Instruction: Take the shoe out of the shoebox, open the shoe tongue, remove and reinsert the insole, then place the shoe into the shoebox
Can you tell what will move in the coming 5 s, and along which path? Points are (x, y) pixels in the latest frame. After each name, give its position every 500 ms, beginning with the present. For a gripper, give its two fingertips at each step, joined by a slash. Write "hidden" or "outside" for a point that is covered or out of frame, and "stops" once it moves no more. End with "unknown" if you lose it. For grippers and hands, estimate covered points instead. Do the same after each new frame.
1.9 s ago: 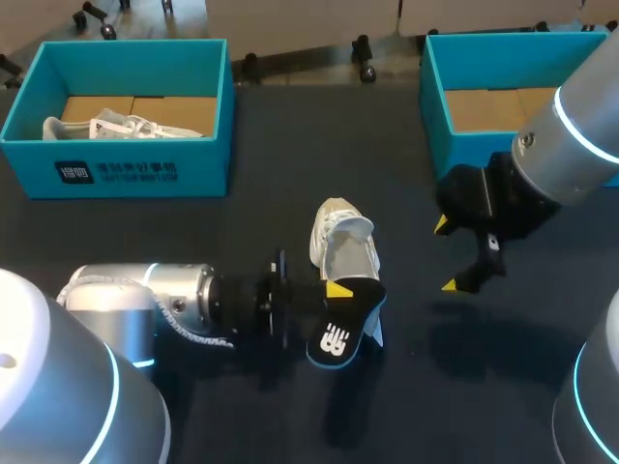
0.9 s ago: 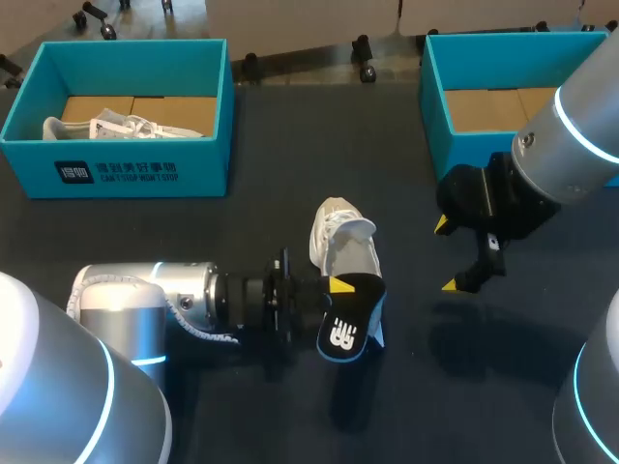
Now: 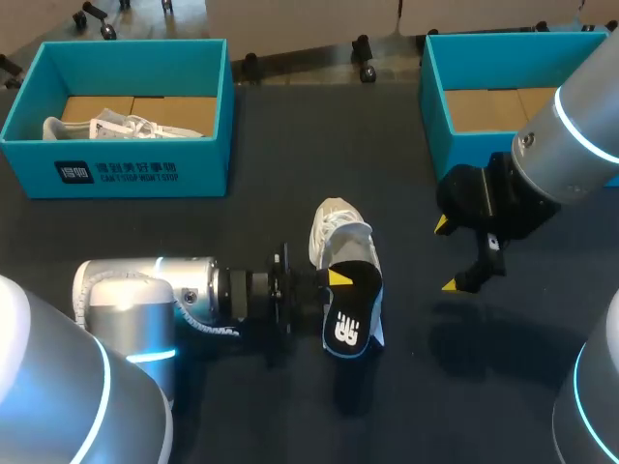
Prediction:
black insole with white logo: (352, 304) (357, 305) (357, 299) (355, 294) (355, 285) (353, 284) (352, 281) (351, 277) (350, 274) stops
robot's left gripper: (351, 285)/(351, 288) (352, 272)/(353, 291) (351, 267)/(353, 288) (350, 266)/(351, 287) (352, 280)/(352, 283) (347, 276)/(347, 280) (351, 260)/(350, 284) (352, 282)/(352, 286) (352, 282)/(351, 286) (352, 269)/(352, 281) (353, 276)/(352, 284)

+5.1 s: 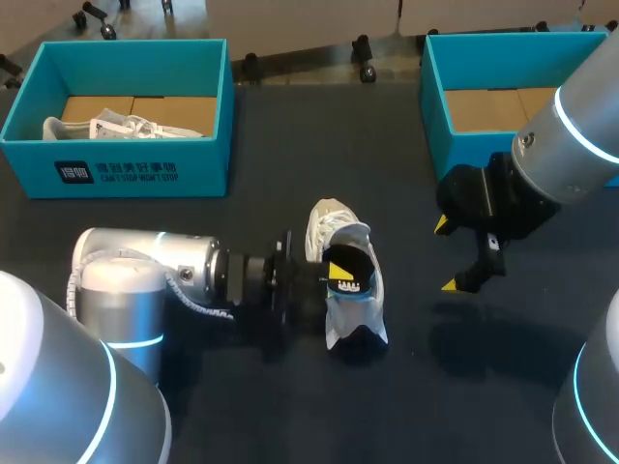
robot's left gripper: (352, 281)/(352, 285) (349, 277)/(349, 280) (350, 261)/(348, 283) (342, 268)/(341, 283) (341, 280)/(341, 282) (346, 266)/(344, 285) (344, 278)/(343, 288) (341, 276)/(341, 278) (345, 266)/(342, 288) (344, 284)/(344, 286) (339, 279)/(337, 289)

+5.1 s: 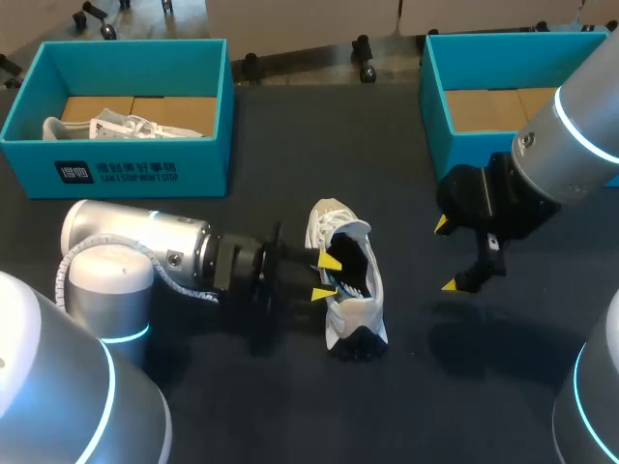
robot's left gripper: (340, 272)/(337, 289) (341, 249)/(333, 283) (336, 261)/(336, 261) (343, 244)/(342, 244) (350, 231)/(350, 232) (351, 230)/(350, 230) (349, 230)/(348, 230) (355, 233)/(354, 233) (356, 240)/(355, 240) (356, 243)/(355, 243) (345, 256)/(344, 255)
robot's right gripper: (449, 289)/(442, 237) (449, 289)/(442, 237) (449, 289)/(442, 237) (453, 289)/(446, 238) (489, 273)/(478, 223) (540, 246)/(523, 197) (570, 223)/(548, 173) stops

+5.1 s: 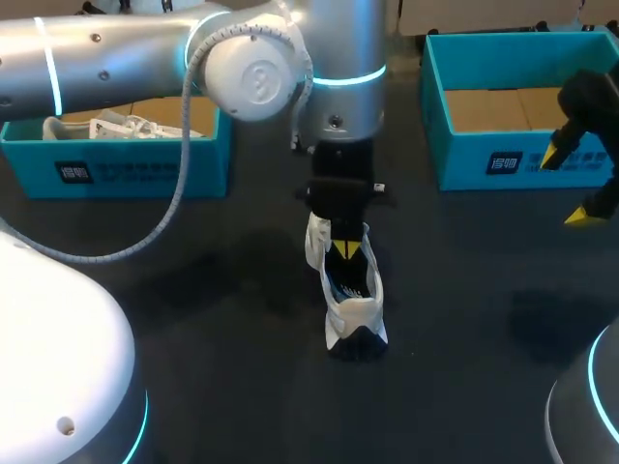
robot's left gripper: (348, 255)/(347, 255) (344, 259)/(344, 259) (344, 274)/(343, 274) (339, 285)/(338, 285) (339, 298)/(338, 298) (344, 299)/(343, 299) (352, 303)/(351, 303) (353, 290)/(352, 290) (354, 298)/(353, 298) (346, 307)/(345, 307) (353, 309)/(352, 309)

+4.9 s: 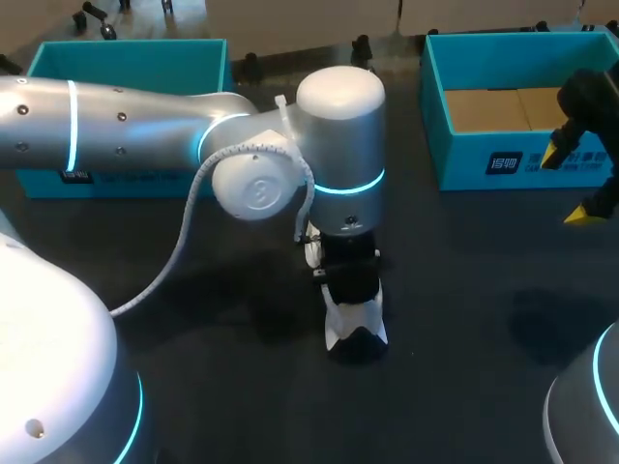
robot's left gripper: (348, 313)/(347, 313) (353, 314)/(352, 314) (354, 315)/(353, 316) (356, 274)/(355, 275) (349, 258)/(348, 259) (353, 258)/(339, 262) (371, 257)/(322, 270) (372, 250)/(321, 262) (372, 236)/(320, 246) (363, 215)/(319, 223) (350, 225)/(330, 228)

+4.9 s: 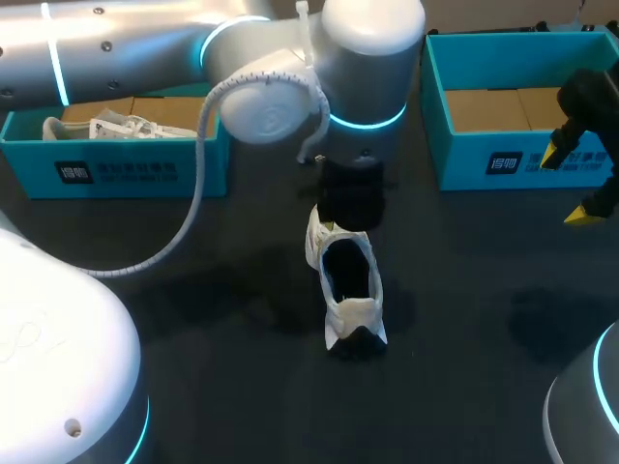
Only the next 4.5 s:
robot's left gripper: (350, 223)/(331, 226) (349, 239)/(328, 241) (355, 241)/(335, 243) (348, 256)/(340, 257) (341, 264)/(335, 265) (353, 258)/(334, 263) (353, 237)/(315, 262) (355, 237)/(313, 265) (352, 244)/(331, 285) (334, 263)/(329, 310)

